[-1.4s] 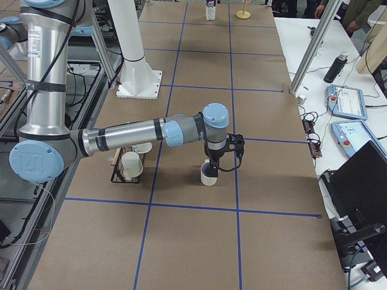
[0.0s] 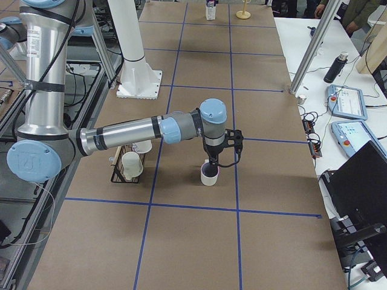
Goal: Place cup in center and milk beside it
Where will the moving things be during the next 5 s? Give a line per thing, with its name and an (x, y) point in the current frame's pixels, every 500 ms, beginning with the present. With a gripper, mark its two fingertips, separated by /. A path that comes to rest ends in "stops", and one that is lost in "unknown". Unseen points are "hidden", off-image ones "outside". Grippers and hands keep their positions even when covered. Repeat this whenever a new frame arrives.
white cup: (209, 174) (209, 174) (209, 174) (209, 174) (210, 174) (211, 173) (215, 155) (223, 116) (232, 90) (233, 82) (230, 81)
robot's right gripper: (214, 153)/(214, 171) (210, 156)/(210, 174) (208, 161)/(208, 179) (209, 168)/(210, 186) (211, 171)/(212, 188) (213, 175)/(213, 186) (216, 166)/(216, 167) (227, 119)/(227, 119) (235, 88)/(235, 89) (237, 83)/(237, 83) (233, 83)/(234, 83)

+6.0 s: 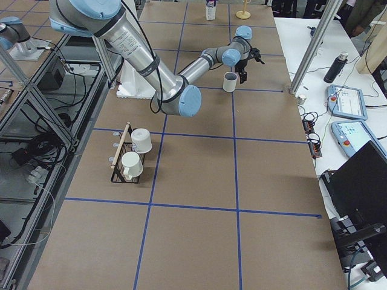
milk carton: (210, 9) (210, 9) (210, 9) (210, 9) (210, 9) (210, 9) (210, 9) (211, 9) (213, 7) (219, 13) (225, 23)
robot's left gripper: outside outside outside outside outside outside outside outside/(211, 1) outside outside (225, 13)/(225, 16)
robot's right gripper: (236, 73)/(241, 83) (237, 85)/(241, 96) (234, 91)/(239, 103) (234, 93)/(238, 105) (233, 94)/(237, 105) (232, 94)/(236, 106) (232, 95)/(236, 107) (231, 95)/(235, 107) (231, 94)/(235, 106) (231, 96)/(235, 108) (229, 114)/(231, 128)

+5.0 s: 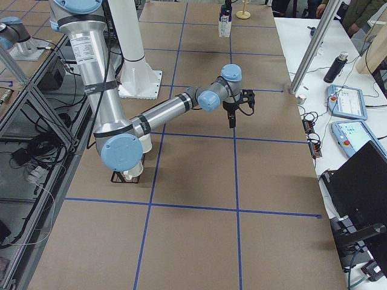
milk carton: (225, 22) (226, 41) (228, 54) (230, 58) (232, 62) stops
robot's left gripper: (225, 12)/(225, 15) (226, 36)/(227, 39) (228, 48)/(229, 52) (231, 53)/(232, 58) (232, 55)/(233, 59) (232, 54)/(234, 60) (234, 39)/(236, 45) (232, 13)/(232, 18) (224, 1)/(221, 6) (218, 1)/(215, 6) (216, 2)/(213, 7)
robot's right gripper: (230, 113)/(232, 127) (225, 129)/(225, 144) (223, 135)/(224, 150) (223, 134)/(224, 150) (223, 133)/(224, 149) (223, 132)/(224, 148) (224, 132)/(224, 147) (224, 134)/(225, 149) (224, 143)/(226, 160) (221, 146)/(223, 164) (220, 147)/(222, 165)

